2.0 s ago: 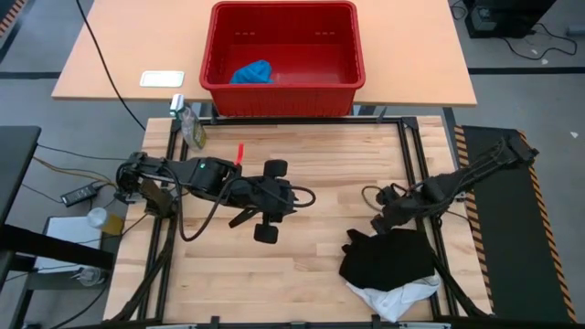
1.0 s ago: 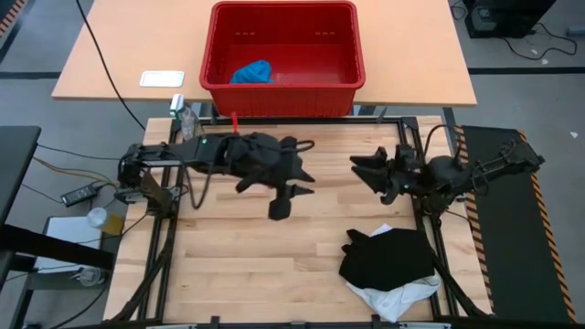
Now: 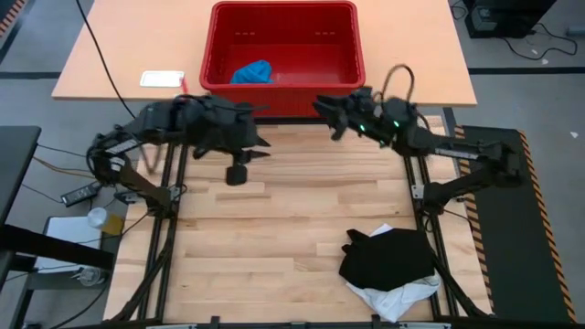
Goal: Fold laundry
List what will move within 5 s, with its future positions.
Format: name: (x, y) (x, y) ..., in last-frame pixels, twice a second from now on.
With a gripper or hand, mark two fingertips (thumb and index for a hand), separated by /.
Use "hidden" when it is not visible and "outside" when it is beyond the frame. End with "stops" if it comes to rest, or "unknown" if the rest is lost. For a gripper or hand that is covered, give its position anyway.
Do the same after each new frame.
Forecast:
red plastic bin: (282, 58) (282, 58) (282, 58) (282, 58) (282, 58) (282, 58) (282, 59) (282, 69) stops
hand on the left: outside outside outside outside outside outside (243, 293)/(228, 284) (254, 267)/(236, 260) (250, 267)/(235, 259) (245, 273)/(233, 263) (244, 260)/(231, 253)
hand on the right: outside outside outside (334, 262)/(350, 250) (332, 240)/(351, 231) (326, 253)/(344, 242) (316, 273)/(335, 260) (307, 291)/(327, 277) (306, 288)/(326, 274) (309, 291)/(329, 276) (314, 290)/(335, 274)
robot's left gripper: (270, 148)/(270, 156) (250, 137)/(249, 145) (246, 106)/(249, 111) (245, 95)/(249, 96) (252, 103)/(256, 103) (240, 85)/(245, 85) (251, 67)/(257, 67) (263, 46)/(271, 49) (247, 79)/(255, 82) (250, 95)/(258, 99) (257, 79)/(257, 79)
robot's right gripper: (314, 104)/(318, 98) (283, 77)/(288, 71) (288, 48)/(292, 42) (309, 29)/(317, 23) (308, 34)/(315, 30) (305, 54)/(312, 51) (296, 84)/(302, 82) (281, 103)/(286, 102) (280, 77)/(285, 75) (280, 58)/(285, 54) (282, 57)/(286, 53)

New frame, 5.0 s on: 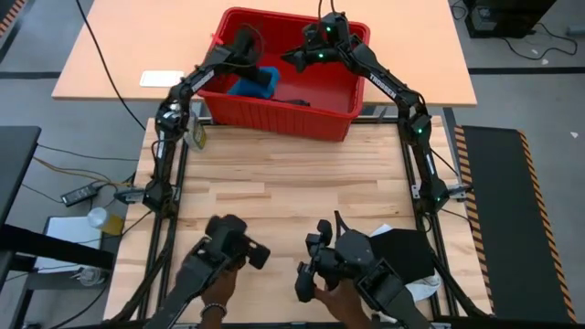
blue cloth: (253, 84) (267, 52) (272, 75) (268, 153) (270, 187) (271, 206) stops
red plastic bin: (282, 73) (282, 73) (282, 73) (282, 73) (282, 73) (282, 73) (282, 73) (282, 73) (283, 71) (285, 66) (287, 62)
dark navy cloth: (288, 104) (286, 102) (285, 101) (285, 101) (285, 101) (285, 101) (285, 101) (285, 101) (287, 97) (290, 92) (293, 87)
robot's left gripper: (257, 79)/(257, 79) outside (266, 61)/(266, 61) (266, 151)/(266, 151) (265, 190)/(266, 192) (264, 196)/(271, 202) (238, 210)/(246, 218) (248, 217)/(254, 226) (252, 221)/(258, 229) (251, 221)/(257, 229) (248, 216)/(250, 227)
robot's right gripper: (282, 57)/(286, 53) (286, 58)/(286, 50) (291, 51)/(292, 40) (293, 84)/(298, 75) (301, 151)/(305, 141) (307, 203)/(307, 195) (314, 218)/(314, 210) (317, 213)/(318, 205) (310, 169)/(312, 162) (312, 156)/(314, 150) (313, 176)/(314, 168)

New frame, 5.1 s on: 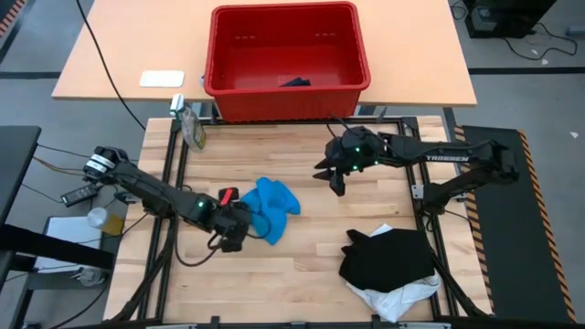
blue cloth: (271, 208) (271, 208) (271, 208) (271, 208) (272, 210) (278, 211) (296, 189) (300, 206) (301, 217) stops
robot's left gripper: (245, 214)/(245, 225) (250, 204)/(249, 215) (246, 198)/(247, 208) (244, 197)/(247, 204) (243, 196)/(246, 203) (258, 200)/(258, 201) (281, 185)/(281, 185) (281, 196)/(281, 196) (285, 202)/(285, 203) stops
robot's right gripper: (313, 177)/(314, 169) (309, 190)/(309, 182) (308, 196)/(309, 188) (308, 200)/(308, 191) (307, 201)/(307, 192) (310, 202)/(311, 193) (308, 195)/(307, 184) (300, 194)/(298, 178) (292, 205)/(288, 193) (291, 203)/(289, 196) (292, 209)/(289, 199)

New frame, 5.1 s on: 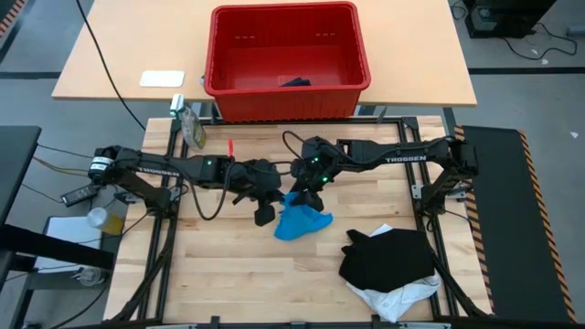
blue cloth: (300, 218) (300, 217) (299, 213) (296, 202) (301, 194) (303, 191) (308, 189) (313, 194) (317, 200) (320, 203) (316, 198)
robot's left gripper: (284, 198)/(284, 199) (283, 188)/(285, 194) (275, 201)/(278, 212) (267, 191)/(269, 197) (269, 192)/(272, 200) (270, 184)/(267, 189) (282, 178)/(277, 183) (292, 181)/(281, 188) (299, 191)/(294, 198) (307, 188)/(299, 193) (307, 193)/(291, 202)
robot's right gripper: (290, 207)/(289, 198) (290, 200)/(290, 199) (296, 198)/(295, 197) (300, 183)/(299, 181) (320, 169)/(318, 167) (324, 161)/(323, 159) (333, 157)/(331, 156) (336, 156)/(334, 155) (346, 162)/(344, 161) (346, 162)/(344, 161) (352, 156)/(349, 155)

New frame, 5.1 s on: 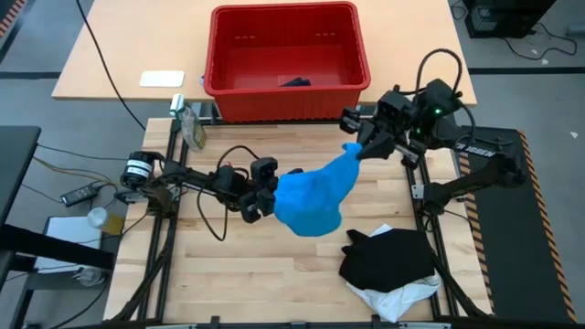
blue cloth: (315, 196) (322, 186) (329, 176) (335, 171) (342, 167) (353, 162) (355, 163) (347, 165) (332, 171) (312, 182) (296, 183)
robot's left gripper: (306, 193)/(290, 202) (308, 187)/(292, 198) (309, 187)/(294, 198) (309, 187)/(295, 199) (309, 187)/(295, 198) (320, 179)/(310, 190) (324, 172)/(319, 182) (329, 175)/(327, 187) (317, 175)/(318, 185) (311, 194)/(311, 194) (289, 200)/(289, 200)
robot's right gripper: (357, 155)/(355, 153) (364, 145)/(362, 144) (373, 132)/(372, 131) (384, 125)/(382, 124) (387, 119)/(385, 118) (384, 124)/(382, 123) (391, 121)/(389, 120) (369, 127)/(367, 126) (348, 133)/(347, 132) (318, 145)/(316, 144) (311, 173)/(309, 172)

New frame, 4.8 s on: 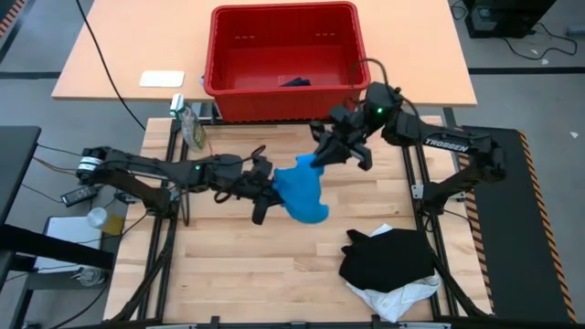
blue cloth: (301, 189) (288, 174) (275, 159) (272, 175) (277, 211) (273, 147) (279, 197) (276, 216) (275, 230) (275, 245) (274, 253)
robot's left gripper: (296, 199)/(296, 200) (273, 190)/(273, 190) (254, 141)/(254, 141) (261, 192)/(261, 192) (264, 209)/(263, 210) (256, 154)/(256, 154) (259, 190)/(259, 190) (261, 226)/(261, 227) (260, 232)/(260, 232) (254, 243)/(253, 243) (257, 245)/(256, 245)
robot's right gripper: (313, 162)/(312, 161) (300, 174)/(299, 173) (281, 130)/(281, 128) (302, 196)/(301, 195) (305, 212)/(303, 209) (294, 156)/(294, 153) (303, 207)/(301, 204) (309, 225)/(306, 221) (332, 233)/(322, 219) (350, 224)/(340, 207) (366, 212)/(357, 195)

